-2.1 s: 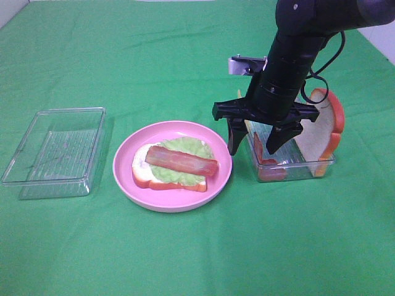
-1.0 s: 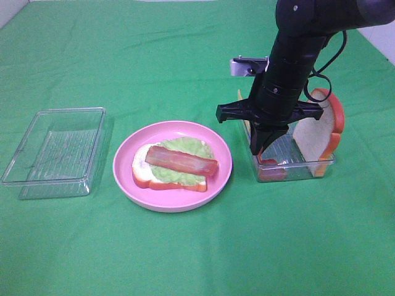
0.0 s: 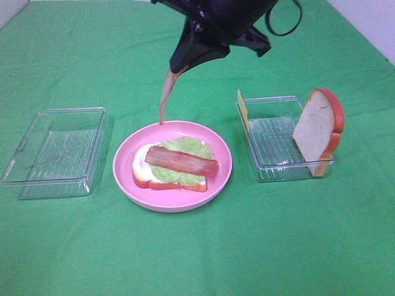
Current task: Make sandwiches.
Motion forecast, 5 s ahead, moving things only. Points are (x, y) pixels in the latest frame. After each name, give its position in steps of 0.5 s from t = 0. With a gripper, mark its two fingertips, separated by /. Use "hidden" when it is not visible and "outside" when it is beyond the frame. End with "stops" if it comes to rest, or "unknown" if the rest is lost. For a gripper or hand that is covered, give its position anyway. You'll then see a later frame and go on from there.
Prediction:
bacon strip: (167, 92) (125, 134) (125, 162) (155, 153) (164, 158) (169, 159) (175, 160) stops
black robot gripper: (172, 70)/(177, 73) (125, 111)/(128, 114) (122, 142)/(126, 145) (174, 143)/(178, 144) (184, 144)/(188, 144) (186, 121)/(215, 116) (188, 97)/(243, 88) (217, 75)/(269, 71) (214, 93)/(261, 89) (224, 106)/(268, 105) (227, 111)/(263, 111)

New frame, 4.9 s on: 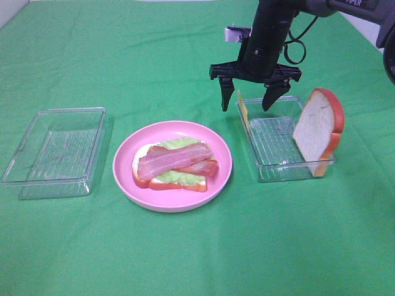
yellow cheese slice: (243, 112) (244, 112) (248, 113) (249, 111) (255, 83) (195, 99) (153, 125) (149, 134) (160, 153) (166, 157) (170, 160)
black robot gripper: (225, 111)/(265, 111) (232, 111)/(259, 111) (243, 112)/(254, 111) (247, 108)/(251, 107) (252, 70)/(256, 70) (193, 89)/(196, 90) (149, 118)/(152, 120) (146, 128)/(149, 130) (165, 142)/(169, 144) (160, 144)/(191, 148) (166, 133)/(218, 136)

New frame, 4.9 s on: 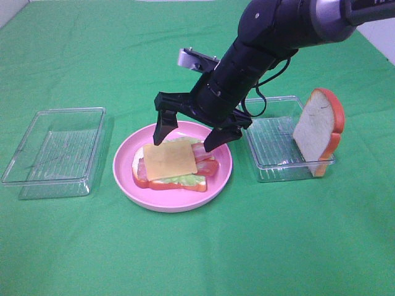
white bread slice: (319, 131) (319, 131) (319, 131) (319, 131) (319, 131) (319, 131) (319, 131) (321, 125) (331, 60) (240, 88) (150, 116)
black robot gripper: (156, 145)/(207, 151) (193, 100)/(248, 96) (261, 79)/(321, 76) (308, 89)/(370, 90) (298, 113)/(355, 116) (304, 120)/(344, 117) (313, 122)/(338, 116) (320, 117)/(337, 111) (333, 51)/(351, 46) (245, 79)/(263, 78) (156, 107)/(175, 111)

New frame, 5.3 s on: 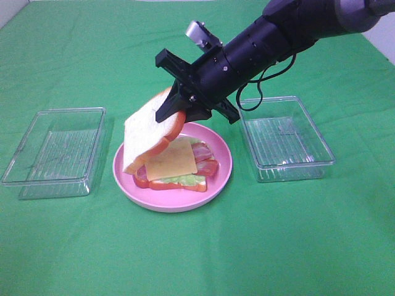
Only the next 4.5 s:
white bread slice: (154, 130) (158, 144) (162, 151) (166, 153) stops
black robot gripper: (157, 121)/(176, 125) (161, 134)/(181, 137) (164, 133)/(199, 146) (217, 103)/(258, 109) (320, 85)/(353, 86) outside outside outside outside outside

